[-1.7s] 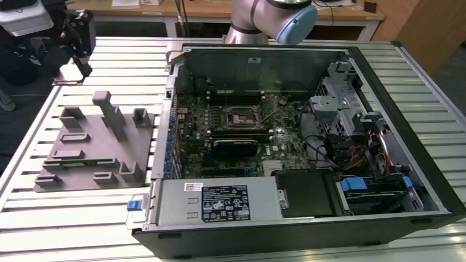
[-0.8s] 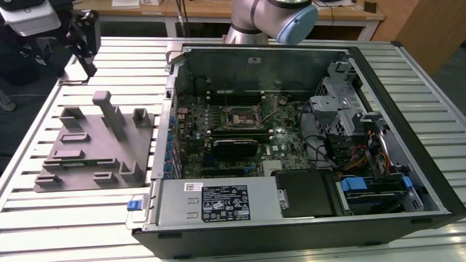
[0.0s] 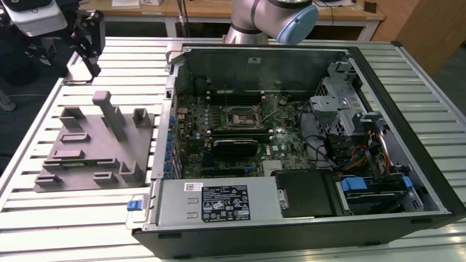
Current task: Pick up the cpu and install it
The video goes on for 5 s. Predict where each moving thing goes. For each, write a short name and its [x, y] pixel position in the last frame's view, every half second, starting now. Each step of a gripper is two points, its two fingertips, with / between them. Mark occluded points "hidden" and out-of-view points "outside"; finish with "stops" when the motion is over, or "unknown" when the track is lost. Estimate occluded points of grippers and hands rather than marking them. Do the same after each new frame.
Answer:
square silver CPU: [80, 74] [82, 74] [84, 74] [87, 74] [89, 74] [92, 74] [96, 74] [99, 74] [106, 74] [112, 74] [119, 74]
gripper: [98, 80]/[72, 81] [101, 80]/[75, 81] [103, 80]/[77, 81] [106, 80]/[79, 81] [108, 80]/[82, 81] [110, 80]/[84, 81] [113, 80]/[87, 81] [117, 80]/[91, 81] [121, 80]/[96, 81] [129, 80]/[103, 81] [137, 80]/[111, 81]

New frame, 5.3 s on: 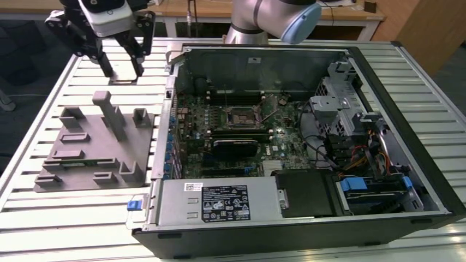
square silver CPU: [124, 74] [130, 74] [135, 74] [141, 74] [146, 74] [151, 74] [157, 74] [162, 74] [167, 74] [173, 74] [177, 74]
gripper: [141, 80]/[115, 81] [147, 80]/[122, 80] [152, 80]/[127, 80] [156, 80]/[131, 80] [164, 80]/[138, 80] [168, 80]/[143, 80] [171, 80]/[146, 80] [177, 80]/[152, 80] [183, 80]/[158, 80] [187, 80]/[163, 80] [192, 80]/[167, 80]

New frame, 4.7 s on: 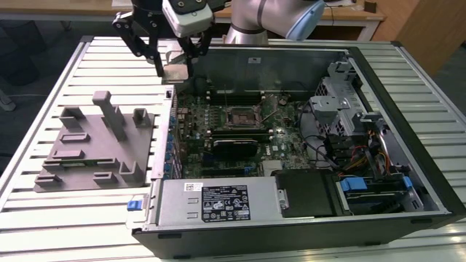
square silver CPU: [175, 74] [178, 74] [182, 74] [186, 74] [190, 74] [197, 73] [206, 72] [214, 72] [223, 71] [229, 69] [235, 67]
gripper: [189, 80]/[164, 80] [193, 80]/[169, 80] [197, 80]/[172, 80] [199, 80]/[175, 80] [203, 80]/[178, 80] [209, 80]/[184, 80] [218, 79]/[194, 80] [228, 78]/[204, 79] [235, 77]/[211, 77] [240, 74]/[217, 75] [245, 72]/[223, 72]

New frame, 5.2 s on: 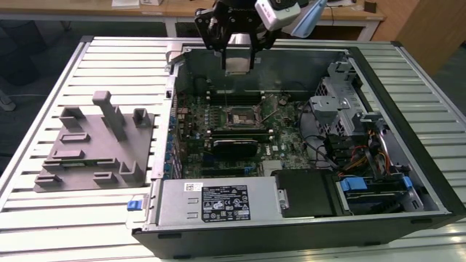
gripper: [247, 72]/[225, 72] [251, 71]/[229, 72] [255, 71]/[233, 71] [256, 71]/[234, 71] [257, 71]/[234, 71] [257, 72]/[235, 71] stops

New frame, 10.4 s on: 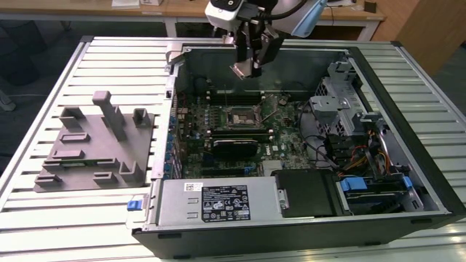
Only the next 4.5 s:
square silver CPU: [246, 69] [246, 69] [246, 70] [247, 70] [247, 71] [247, 72] [247, 75] [246, 77] [246, 79] [246, 80]
gripper: [253, 81]/[242, 68] [253, 81]/[242, 68] [252, 82]/[243, 69] [251, 83]/[244, 69] [250, 83]/[244, 69] [249, 84]/[245, 70] [248, 86]/[244, 72] [248, 89]/[244, 75] [248, 91]/[244, 77] [247, 92]/[244, 79]

